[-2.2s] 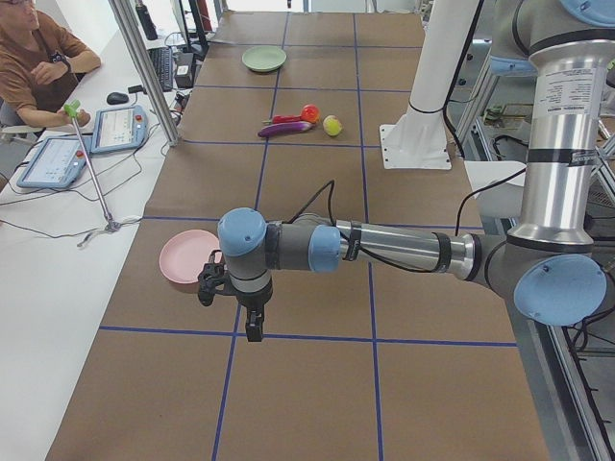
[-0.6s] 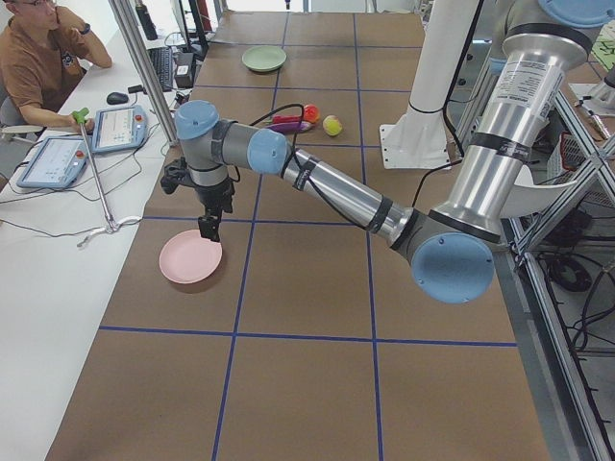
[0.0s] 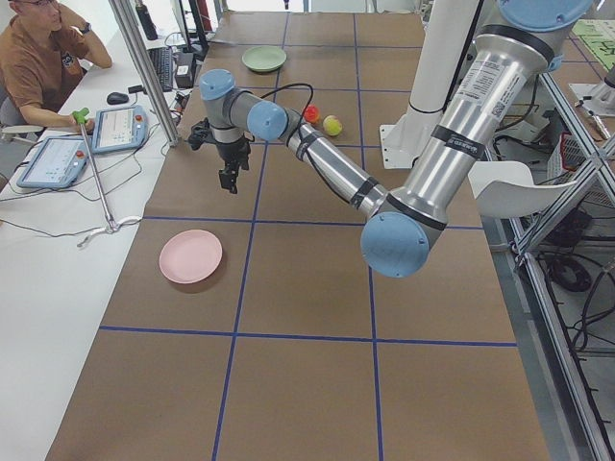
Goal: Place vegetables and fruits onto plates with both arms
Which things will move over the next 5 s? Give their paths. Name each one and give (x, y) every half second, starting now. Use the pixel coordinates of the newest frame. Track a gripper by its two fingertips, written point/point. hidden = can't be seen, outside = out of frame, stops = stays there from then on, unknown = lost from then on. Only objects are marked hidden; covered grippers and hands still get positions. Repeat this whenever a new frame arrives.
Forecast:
purple eggplant: hidden (286, 129) (286, 129) (286, 129) (286, 129) (286, 129) (287, 129) (288, 130) (287, 130) (284, 130) (268, 121)
robot's left gripper: (235, 194)/(246, 172) (253, 159)/(259, 140) (259, 135)/(259, 120) (258, 136)/(256, 121) (260, 138)/(257, 124) (268, 140)/(265, 125) (270, 141)/(267, 127) (270, 138)/(268, 130) (271, 138)/(270, 131) (266, 136)/(265, 130) (254, 125)/(253, 119)

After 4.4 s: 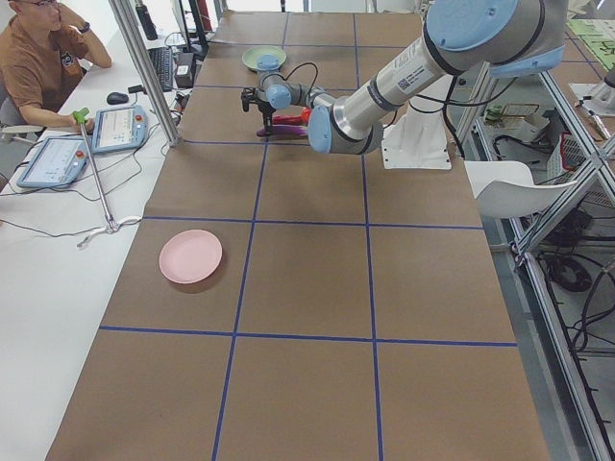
purple eggplant: (285, 131) (270, 122) (254, 113) (235, 130) (213, 161) (187, 210) (187, 228) (191, 239) (195, 249) (194, 253) (193, 257)
robot's left gripper: (268, 136)/(267, 130) (256, 126)/(255, 120) (237, 119)/(235, 113) (217, 134)/(216, 128) (180, 178)/(179, 171) (161, 222)/(161, 216) (158, 241)/(158, 235) (170, 247)/(170, 241) (172, 260)/(172, 254) (169, 270)/(169, 263) (163, 275)/(164, 258)
robot's right gripper: (284, 13)/(283, 7) (279, 11)/(278, 5) (272, 27)/(272, 21) (278, 51)/(280, 43) (289, 70)/(291, 62) (299, 87)/(300, 79) (306, 97)/(306, 88) (309, 103)/(310, 93) stops

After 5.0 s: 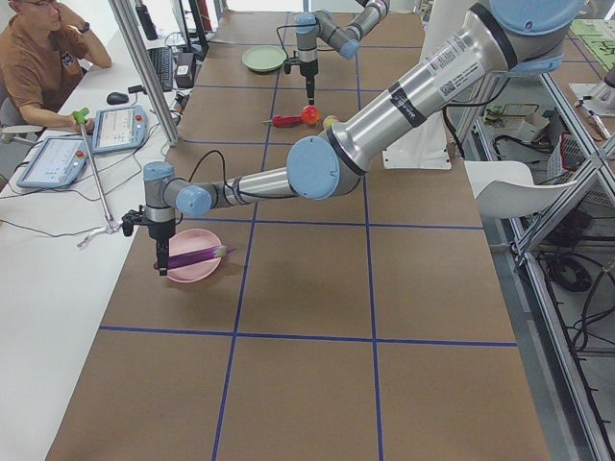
round red fruit: (310, 114) (310, 115) (310, 115) (310, 115) (310, 115) (310, 114) (305, 105) (297, 91) (284, 66) (275, 50) (268, 39)
robot's left gripper: (163, 275)/(164, 258) (158, 271)/(160, 254) (157, 270)/(158, 252) (156, 270)/(157, 252) (154, 269)/(156, 251) (151, 263)/(153, 245) (160, 238)/(161, 222) (189, 190)/(189, 175) (231, 140)/(228, 125) (272, 118)/(268, 104) (285, 120)/(281, 106)
robot's right gripper: (312, 106)/(312, 97) (310, 110)/(310, 101) (308, 113)/(308, 103) (310, 116)/(310, 106) (310, 118)/(310, 107) (310, 120)/(310, 110) (305, 114)/(306, 106) (296, 93)/(298, 86) (282, 71)/(285, 64) (274, 54)/(274, 45) (270, 42)/(270, 33)

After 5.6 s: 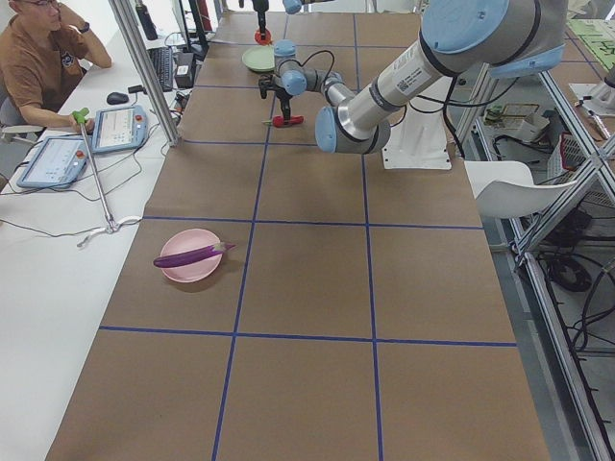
red chili pepper: (285, 121) (285, 121) (285, 121) (285, 121) (279, 111) (273, 101) (261, 98) (242, 104) (223, 109) (204, 130) (186, 154)
round red fruit: (262, 37) (262, 37) (261, 37) (260, 37) hidden hidden hidden hidden (267, 49) stops
robot's left gripper: (286, 125)/(283, 110) (287, 127)/(285, 113) (287, 127)/(285, 113) (288, 127)/(286, 115) (288, 121)/(287, 116) (277, 105)/(276, 100) (269, 96)/(268, 91) (258, 91)/(257, 86) (229, 106)/(228, 101) (202, 135)/(202, 129) (182, 167)/(181, 162)
robot's right gripper: (264, 41)/(263, 33) (262, 40)/(262, 32) (261, 40)/(261, 32) (261, 40)/(261, 33) (262, 42)/(261, 35) (264, 47)/(263, 39) (266, 50)/(265, 42) (265, 50)/(263, 39) (262, 47)/(261, 38) (264, 57)/(266, 49) (280, 83)/(283, 75)

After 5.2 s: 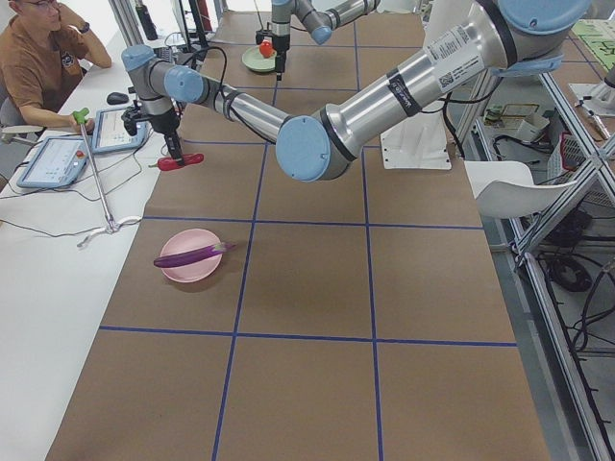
red chili pepper: (179, 162) (166, 210) (164, 227) (169, 236) (174, 245) stops
yellow-green peach: hidden hidden hidden hidden (332, 126) (332, 126) (332, 126) (332, 126) (332, 126) (329, 121) (320, 112)
robot's left gripper: (178, 182)/(177, 176) (171, 214)/(168, 208) (172, 232)/(169, 226) (182, 243)/(180, 237) (179, 249)/(177, 243) (170, 250)/(166, 234) (167, 248)/(161, 231) (166, 248)/(160, 230) (165, 247)/(160, 229) (165, 241)/(160, 223) (167, 226)/(162, 209)
robot's right gripper: (285, 91)/(289, 83) (303, 110)/(306, 101) (312, 119)/(315, 108) (313, 119)/(316, 108) (313, 119)/(316, 108) (318, 122)/(320, 111) (326, 128)/(328, 117) (330, 129)/(331, 118) (332, 131)/(333, 119) (332, 129)/(333, 119) (319, 117)/(321, 108)

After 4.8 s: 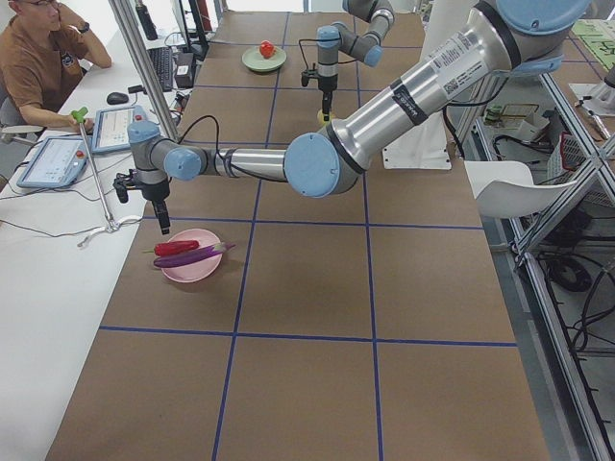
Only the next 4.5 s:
yellow-green peach: (326, 118) (310, 101) (293, 83) (277, 66) (269, 61) (262, 57) (259, 57) (256, 57) (255, 58) (259, 61)
robot's left gripper: (166, 233)/(161, 216) (170, 215)/(166, 197) (193, 221)/(193, 200) (211, 239)/(214, 216) (212, 240)/(213, 217) (207, 235)/(208, 212) (200, 242)/(206, 218) (201, 246)/(207, 222) (206, 255)/(211, 230) (220, 265)/(228, 240)
robot's right gripper: (326, 122)/(328, 112) (304, 105)/(305, 97) (287, 86)/(287, 76) (279, 71)/(278, 60) (272, 64)/(270, 53) (263, 61)/(261, 51) (264, 55)/(261, 46) (265, 56)/(262, 47) (265, 46)/(263, 36) (279, 27)/(278, 19)

